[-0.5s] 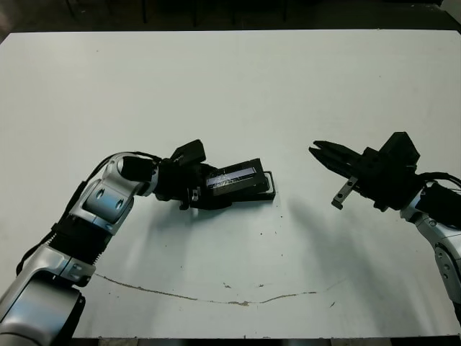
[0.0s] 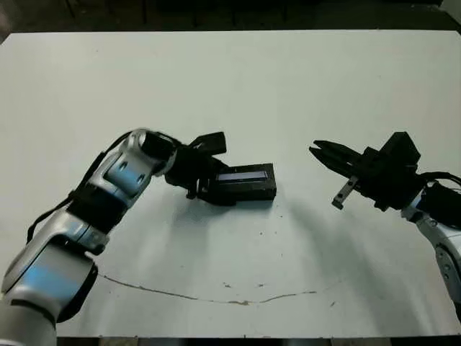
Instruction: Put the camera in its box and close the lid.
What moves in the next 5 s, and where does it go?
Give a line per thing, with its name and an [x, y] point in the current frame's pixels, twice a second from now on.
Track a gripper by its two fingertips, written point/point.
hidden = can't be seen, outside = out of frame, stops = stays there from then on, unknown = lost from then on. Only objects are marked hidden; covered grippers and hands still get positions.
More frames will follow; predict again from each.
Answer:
left gripper: [233, 170]/[236, 204] [233, 170]/[237, 204] [234, 171]/[238, 205] [234, 171]/[238, 205] [227, 166]/[232, 204] [221, 161]/[226, 203] [192, 160]/[198, 207] [142, 160]/[154, 208] [155, 136]/[175, 170] [223, 109]/[243, 116] [243, 152]/[254, 156]
right gripper: [309, 148]/[313, 142] [309, 148]/[313, 142] [308, 148]/[313, 142] [308, 149]/[313, 143] [308, 150]/[313, 144] [308, 151]/[313, 145] [308, 152]/[313, 146] [307, 153]/[312, 146] [310, 148]/[314, 142] [316, 141]/[321, 136] [317, 142]/[322, 137]

